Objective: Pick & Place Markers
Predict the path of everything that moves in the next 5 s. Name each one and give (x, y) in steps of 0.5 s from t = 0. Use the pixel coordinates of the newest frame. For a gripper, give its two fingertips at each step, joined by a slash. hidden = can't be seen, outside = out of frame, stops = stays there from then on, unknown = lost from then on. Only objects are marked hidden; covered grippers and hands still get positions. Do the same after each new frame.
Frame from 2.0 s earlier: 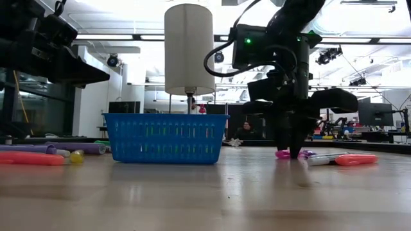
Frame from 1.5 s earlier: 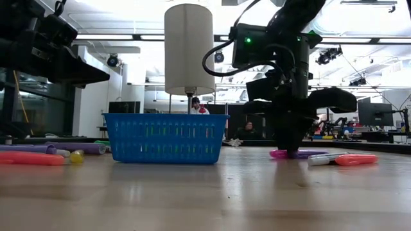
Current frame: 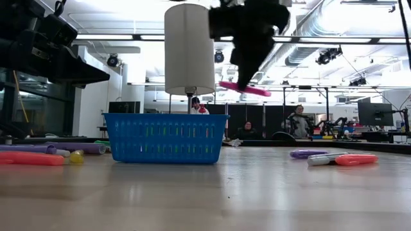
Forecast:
pink highlighter: (245, 89) (216, 114) (187, 139) (176, 151) stops
robot's right gripper: (241, 91)/(241, 91) (193, 89)/(193, 90) (177, 121)/(178, 122) (177, 113)/(179, 115) (215, 90)/(214, 92) (226, 82)/(224, 85) (232, 79)/(228, 84) (265, 106)/(259, 109) (323, 138)/(312, 138) (318, 150)/(306, 149) (319, 166)/(307, 165)

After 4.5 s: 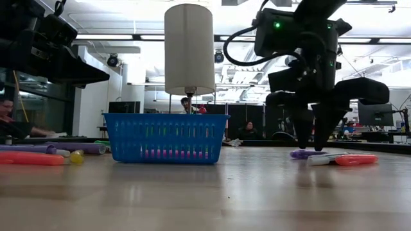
purple highlighter: (309, 155) (310, 155) (309, 155) (288, 135) (254, 105) (207, 90) (176, 131) hidden hidden hidden hidden
robot's right gripper: (318, 150)/(306, 149) (319, 166)/(307, 165) (310, 168)/(308, 167) (290, 145)/(289, 145) (252, 98)/(251, 98) (202, 90)/(202, 91) (176, 118)/(176, 118) (183, 125)/(185, 127) (185, 105)/(187, 108) (216, 98)/(214, 100) (294, 109)/(288, 111)

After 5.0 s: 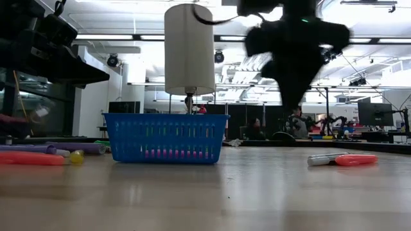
grey marker with red cap: (330, 157) (330, 157) (330, 157) (329, 157) (327, 157) (314, 145) (287, 105) (253, 106) (217, 120) (182, 133) hidden
robot's right gripper: (294, 109)/(288, 111) (337, 139)/(324, 140) (344, 151)/(329, 150) (338, 167)/(325, 165) (327, 167)/(326, 167) (315, 149)/(314, 149) (291, 109)/(290, 109) (233, 89)/(232, 89) (194, 105)/(194, 105) (181, 120)/(181, 120) (180, 122)/(181, 122)

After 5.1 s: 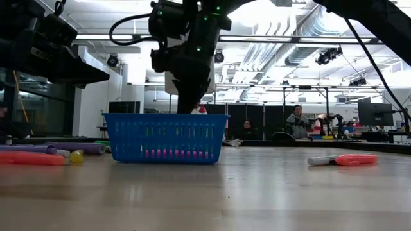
grey marker with green cap: (335, 160) (335, 160) (335, 160) (335, 160) (335, 160) (335, 160) (337, 160) (346, 160) (341, 155) (315, 132) (247, 102)
orange highlighter: (356, 160) (356, 160) (356, 160) (356, 160) (356, 160) (356, 160) (363, 160) (391, 163) stops
robot's right gripper: (181, 122)/(181, 122) (194, 102)/(194, 103) (240, 100)/(235, 102) (324, 119)/(309, 121) (321, 135)/(306, 135) (331, 162)/(314, 160) (342, 180)/(327, 178) (336, 180)/(335, 179) (328, 168)/(328, 168) (297, 135)/(297, 135) (222, 88)/(222, 88)

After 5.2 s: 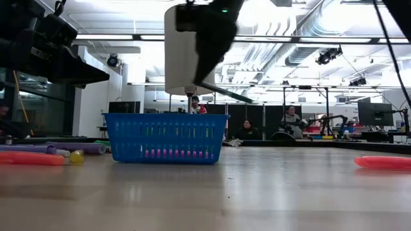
grey marker with green cap: (220, 90) (180, 103) (185, 114) (183, 124) hidden hidden hidden hidden hidden hidden hidden
robot's right gripper: (198, 84)/(198, 84) (158, 95)/(158, 95) (163, 107)/(163, 107) (162, 114)/(162, 114) (161, 114)/(163, 114) (177, 98)/(178, 99) (200, 86)/(200, 88) (242, 99)/(242, 102) (363, 127)/(355, 130) outside/(405, 153) outside/(396, 170)

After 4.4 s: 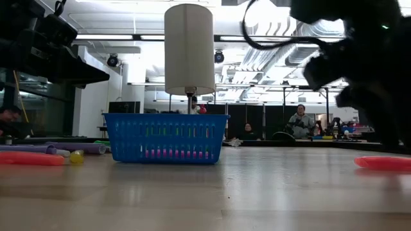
orange highlighter: (389, 163) (389, 163) (389, 163) (388, 163) (371, 154) (311, 111) (259, 90) (222, 102) (185, 114) (174, 133) (163, 150)
robot's right gripper: outside/(397, 148) outside/(401, 170) (405, 183)/(384, 178) (390, 181)/(379, 178) (380, 176)/(378, 176) (331, 128)/(329, 128) (237, 74)/(237, 75) (178, 88)/(178, 88) (175, 115)/(175, 115) (174, 125)/(175, 126) (172, 109)/(174, 112)

